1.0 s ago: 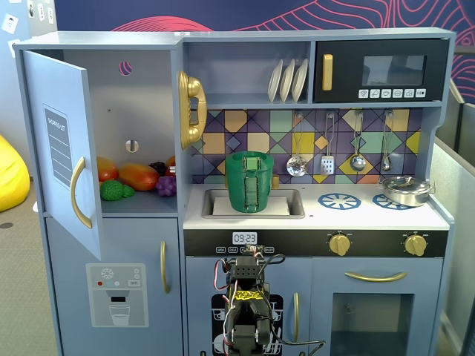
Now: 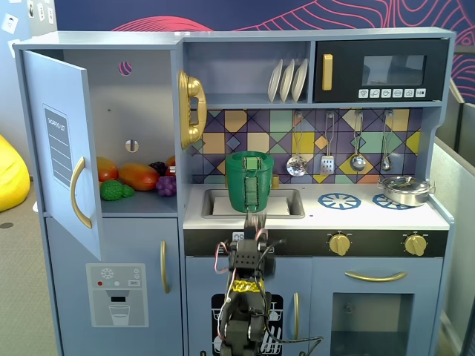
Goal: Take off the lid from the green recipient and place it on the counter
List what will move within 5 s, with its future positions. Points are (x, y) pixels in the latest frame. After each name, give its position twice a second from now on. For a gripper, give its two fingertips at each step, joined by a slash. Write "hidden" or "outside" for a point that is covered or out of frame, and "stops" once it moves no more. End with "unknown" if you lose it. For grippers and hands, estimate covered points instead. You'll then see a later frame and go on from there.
green round lid: (249, 161) (249, 161) (249, 161) (249, 161) (249, 161) (249, 159) (309, 158) (338, 185) (339, 205) stops
black robot gripper: (256, 242)/(256, 230) (254, 216)/(254, 203) (252, 191)/(252, 175) (251, 170)/(251, 154) (250, 168)/(250, 157) (249, 165)/(249, 156) (303, 166)/(303, 157) (334, 191)/(333, 182) (337, 209)/(337, 198) (293, 221)/(293, 208) (252, 262)/(252, 252)

